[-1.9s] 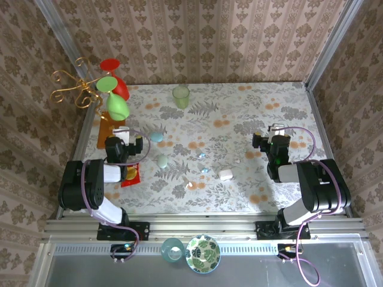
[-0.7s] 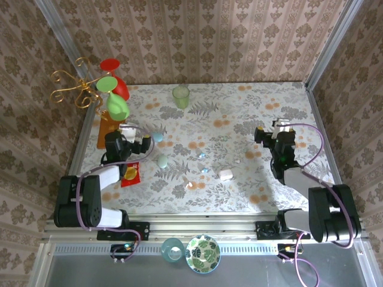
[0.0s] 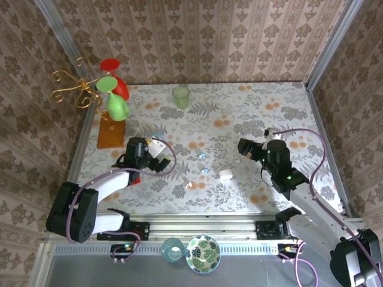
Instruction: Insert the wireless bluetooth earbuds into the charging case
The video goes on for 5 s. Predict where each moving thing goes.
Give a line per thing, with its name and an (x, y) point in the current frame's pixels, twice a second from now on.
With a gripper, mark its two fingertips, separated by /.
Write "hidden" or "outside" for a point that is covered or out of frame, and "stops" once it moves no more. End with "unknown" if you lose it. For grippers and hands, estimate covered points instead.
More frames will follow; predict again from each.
white charging case: (226, 175) (226, 175) (226, 175) hidden hidden hidden hidden hidden hidden hidden (196, 149)
robot's left gripper: (152, 143)/(167, 157) (162, 142)/(175, 158) (163, 135)/(178, 152) (163, 135)/(178, 151) (162, 136)/(179, 152) (156, 133)/(174, 146) (157, 134)/(175, 147) (157, 135)/(175, 147) (157, 134)/(175, 143) (173, 137)/(184, 140) (187, 145)/(192, 146)
robot's right gripper: (243, 139)/(262, 143) (230, 167)/(242, 173) (221, 173)/(230, 178) (217, 167)/(223, 170) (210, 161)/(220, 162) (205, 164)/(217, 162) (208, 165)/(218, 164) (209, 166)/(218, 164) (209, 164)/(216, 161) (201, 157)/(205, 149) (196, 153)/(200, 144)

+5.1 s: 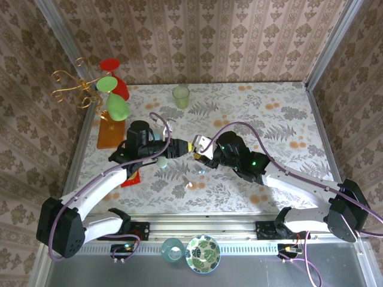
white charging case: (196, 149) (194, 149) (193, 149) (189, 146) (187, 146) (190, 146) (192, 146) (194, 146) (193, 140) (195, 134) (195, 134)
robot's left gripper: (189, 145)/(193, 146) (191, 145)/(194, 146) (191, 144)/(192, 145) (188, 143)/(189, 146) (189, 144)/(190, 147) (190, 145)/(190, 148) (190, 144)/(191, 147) (193, 148)/(194, 152) (192, 142)/(193, 145) (193, 136)/(194, 139) (195, 136)/(195, 139)
robot's right gripper: (196, 153)/(199, 144) (193, 149)/(197, 140) (190, 154)/(197, 137) (197, 149)/(205, 133) (196, 146)/(204, 133) (198, 141)/(206, 130) (199, 140)/(206, 129) (199, 140)/(201, 135) stops

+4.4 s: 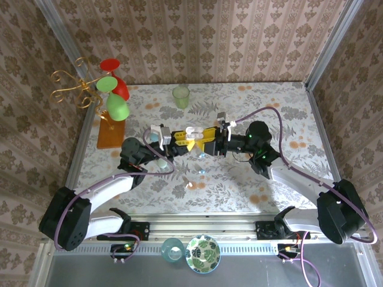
white charging case: (194, 134) (195, 134) (195, 134) (196, 136) (196, 138) (196, 138) (188, 129) (186, 126) (182, 130) (179, 130) (178, 129)
robot's left gripper: (193, 137)/(194, 140) (194, 135)/(195, 138) (194, 137)/(195, 140) (195, 138)/(196, 145) (195, 138)/(196, 146) (195, 142)/(196, 145) (188, 131)/(189, 134) (186, 128)/(188, 131) (181, 133)/(183, 137) (179, 132)/(181, 135) (178, 130)/(180, 133)
robot's right gripper: (197, 142)/(198, 136) (198, 141)/(199, 137) (199, 142)/(199, 139) (200, 144)/(200, 142) (199, 147)/(200, 145) (199, 150)/(200, 143) (209, 147)/(215, 135) (228, 144)/(241, 144) (208, 171)/(217, 171) (187, 176)/(195, 176) (187, 181)/(192, 181)

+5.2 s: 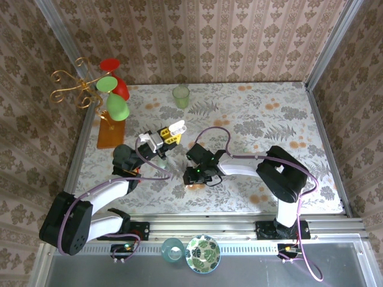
white charging case: (178, 129) (178, 129) (180, 130) (187, 134) (192, 140) (193, 141) (193, 140) (194, 137) stops
white earbud: (189, 185) (190, 184) (190, 184) hidden hidden hidden hidden (191, 138) stops
robot's left gripper: (177, 130)/(180, 133) (178, 130)/(180, 133) (179, 132)/(181, 135) (186, 136)/(188, 139) (192, 143)/(193, 146) (192, 142)/(194, 145) (193, 141)/(194, 144) (193, 139)/(194, 142) stops
robot's right gripper: (187, 182)/(192, 182) (188, 183)/(191, 183) (195, 177)/(197, 177) (213, 149)/(215, 148) (203, 137)/(205, 135) (193, 137)/(194, 135) (190, 138)/(192, 136) (186, 141)/(195, 133) (221, 133)/(232, 131) (238, 155)/(248, 157) (236, 154)/(243, 156)

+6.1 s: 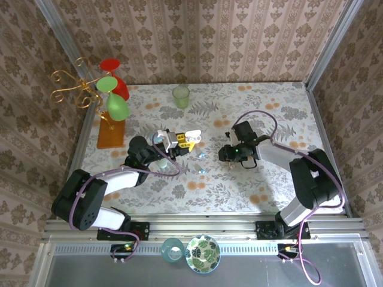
robot's right gripper: (221, 157)/(226, 157) (234, 162)/(239, 165) (227, 163)/(233, 167) (225, 163)/(230, 168) (231, 160)/(236, 164) (227, 156)/(232, 159) (229, 149)/(235, 151) (230, 160)/(235, 162) (230, 161)/(233, 163) (231, 159)/(234, 159) (215, 141)/(218, 140)

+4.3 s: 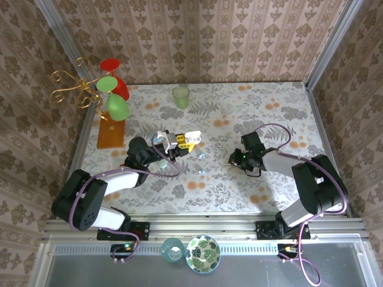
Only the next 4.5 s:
white earbud: (232, 164) hidden hidden hidden (198, 142) (198, 143) hidden (199, 143) stops
robot's right gripper: (231, 161)/(233, 162) (224, 144)/(226, 144) (202, 140)/(204, 138) (201, 138)/(203, 136) (201, 140)/(204, 137) (201, 142)/(203, 138) (199, 145)/(203, 138) (205, 140)/(216, 128) (198, 128)/(210, 124) (196, 136)/(209, 134)

